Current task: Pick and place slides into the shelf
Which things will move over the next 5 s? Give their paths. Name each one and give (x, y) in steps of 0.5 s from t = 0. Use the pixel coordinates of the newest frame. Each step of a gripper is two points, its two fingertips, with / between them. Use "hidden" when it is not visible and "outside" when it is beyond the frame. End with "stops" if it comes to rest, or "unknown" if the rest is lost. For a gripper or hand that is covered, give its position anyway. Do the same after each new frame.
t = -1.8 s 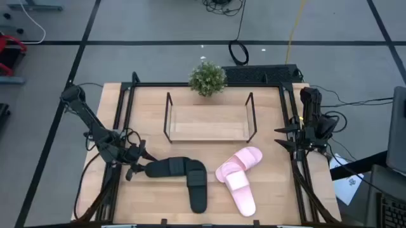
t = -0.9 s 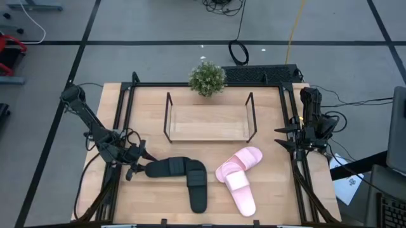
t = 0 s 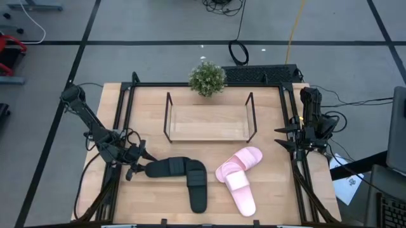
robot's right gripper: (274, 140)/(274, 132) (275, 140)/(274, 132) (285, 157)/(280, 148) (281, 176)/(275, 166) (256, 208)/(253, 198) (236, 201)/(233, 192) (240, 198)/(237, 190) (242, 191)/(240, 183) (241, 185)/(240, 177) (240, 182)/(240, 178) (236, 183)/(236, 182)

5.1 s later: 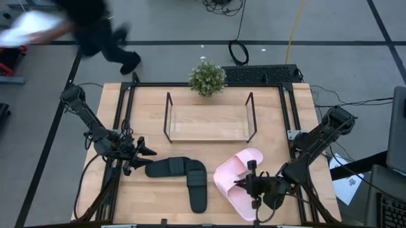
pink slide sandal: (237, 193) (224, 157) (232, 137) (237, 130) (235, 124) stops
robot's right gripper: (234, 182)/(234, 182) (228, 147)/(228, 147) (233, 127)/(233, 127) (238, 120)/(238, 120) (235, 117)/(235, 117) (234, 112)/(234, 112) (237, 114)/(237, 114) (237, 114)/(237, 114) (236, 115)/(236, 115) (235, 116)/(235, 115) (233, 118)/(233, 114)

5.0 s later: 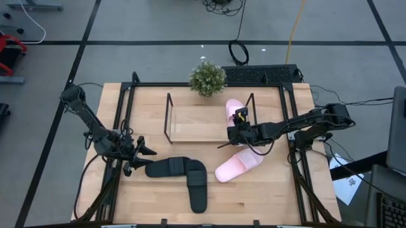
robot's left gripper: (156, 155)/(153, 162) (156, 155)/(153, 162) (156, 155)/(153, 162) (155, 152)/(152, 160) (171, 168)/(169, 179) (213, 179)/(212, 190) (232, 171)/(231, 180) (237, 163)/(236, 172) (238, 156)/(238, 164) (234, 151)/(234, 160) (204, 128)/(207, 136)
robot's right gripper: (233, 118)/(233, 114) (228, 119)/(228, 115) (221, 134)/(221, 129) (224, 170)/(225, 165) (242, 183)/(245, 177) (250, 185)/(253, 179) (271, 183)/(276, 177) (288, 176)/(293, 168) (283, 175)/(288, 168) (268, 172)/(272, 165) (258, 174)/(261, 167)

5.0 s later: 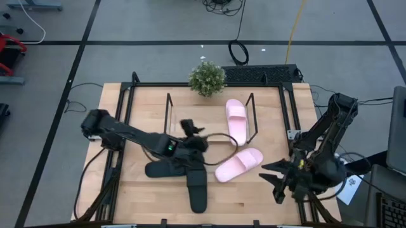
robot's left gripper: (204, 128)/(207, 136) (199, 133)/(202, 143) (199, 135)/(202, 145) (200, 137)/(202, 147) stops
robot's right gripper: (258, 174)/(261, 167) (260, 179)/(262, 171) (257, 170)/(259, 164) (263, 158)/(264, 153) (272, 167)/(272, 162) (270, 163)/(269, 159) (267, 160)/(266, 158) (253, 163)/(253, 161) (253, 158)/(254, 156) stops

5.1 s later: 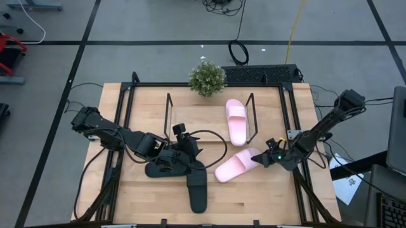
pink slide sandal: (239, 165) (238, 165) (238, 166) (237, 166) (237, 166) (237, 166) (237, 166) (237, 166) (237, 167) (238, 172) (237, 174)
robot's left gripper: (200, 139)/(203, 148) (200, 139)/(203, 148) (200, 139)/(203, 148) (200, 139)/(203, 148) (200, 139)/(203, 149) (200, 139)/(203, 149) (200, 139)/(203, 149) (200, 139)/(203, 149) (200, 139)/(203, 149) (201, 142)/(203, 152) (207, 156)/(207, 167)
robot's right gripper: (251, 159)/(253, 158) (250, 161)/(251, 160) (249, 162)/(251, 160) (249, 162)/(251, 160) (249, 162)/(251, 160) (249, 162)/(251, 160) (249, 162)/(251, 160) (249, 161)/(251, 160) (250, 161)/(250, 161) (249, 166)/(249, 166) (253, 169)/(253, 169)

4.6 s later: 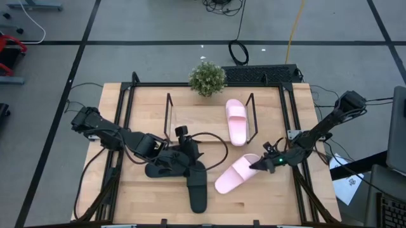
pink slide sandal: (239, 174) (237, 174) (235, 175) (234, 175) (233, 175) (231, 175) (229, 174) (227, 173) (225, 176) (222, 176) (216, 160)
robot's left gripper: (202, 143)/(204, 153) (208, 158)/(208, 169) (218, 172)/(217, 183) (225, 171)/(224, 182) (228, 159)/(229, 170) (231, 162)/(231, 173) (233, 165)/(232, 175) (234, 163)/(233, 173) (233, 166)/(233, 167) (224, 164)/(224, 164) (216, 143)/(216, 143)
robot's right gripper: (250, 167)/(250, 167) (253, 171)/(253, 171) (252, 172)/(252, 172) (248, 169)/(248, 169) (248, 170)/(248, 170) (248, 170)/(248, 170) (247, 169)/(247, 169) (243, 166)/(243, 166) (241, 168)/(241, 168) (246, 172)/(244, 170) (252, 169)/(248, 166)

